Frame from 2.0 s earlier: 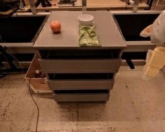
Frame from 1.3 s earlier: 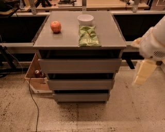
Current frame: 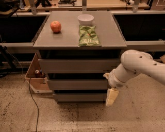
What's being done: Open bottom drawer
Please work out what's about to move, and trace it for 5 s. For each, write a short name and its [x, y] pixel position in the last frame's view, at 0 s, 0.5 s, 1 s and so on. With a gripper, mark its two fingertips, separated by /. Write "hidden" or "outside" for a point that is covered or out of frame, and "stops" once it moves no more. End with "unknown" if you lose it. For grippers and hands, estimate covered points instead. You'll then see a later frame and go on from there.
robot gripper: [104, 76]/[108, 106] [102, 77]/[106, 107] [99, 81]/[101, 108] [95, 84]/[96, 110] [93, 88]/[94, 112] [91, 91]/[92, 114] [90, 93]/[91, 115] [91, 93]/[91, 115] [92, 93]/[92, 114] [93, 93]/[93, 113] [94, 91]/[93, 111]

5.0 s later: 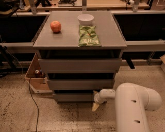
grey drawer: [81, 96] [81, 96] [81, 96] [81, 97] [81, 98] [81, 99] [81, 99] [81, 99] [81, 99] [81, 100] [81, 102]
robot gripper: [94, 91]/[93, 111] [95, 90]/[94, 109] [95, 92]/[94, 107] [95, 94]/[94, 105] [95, 97]/[94, 102] [95, 98]/[94, 103] [95, 98]/[94, 103] [95, 98]/[93, 109] [95, 98]/[93, 114] [95, 99]/[93, 116] [95, 103]/[93, 114]

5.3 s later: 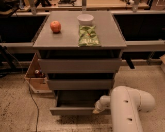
robot gripper: [94, 105]/[93, 112] [94, 106]/[93, 113] [92, 105]/[92, 116] [91, 102]/[91, 119] [92, 99]/[91, 120] [93, 97]/[92, 118] [92, 100]/[92, 111] [92, 98]/[91, 105] [91, 97]/[90, 100] [90, 99]/[89, 102] [89, 102]/[89, 104]

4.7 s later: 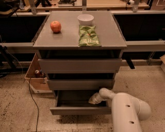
grey drawer: [81, 103] [81, 103] [81, 104] [81, 106] [81, 107] [81, 108] [81, 109] [81, 110] [81, 111] stops
robot gripper: [90, 100]/[89, 102] [89, 103]/[88, 105] [89, 105]/[88, 108] [88, 108]/[87, 110] [87, 110]/[87, 113] [86, 112]/[86, 115] [85, 114]/[85, 117] [83, 117]/[83, 119] [83, 118]/[83, 120] [83, 119]/[83, 121] [84, 120]/[84, 122]

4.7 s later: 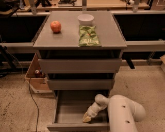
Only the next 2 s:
robot gripper: [83, 119]/[83, 122] [84, 120]/[84, 123] [89, 119]/[89, 121] [95, 116]/[95, 118] [101, 113]/[101, 115]

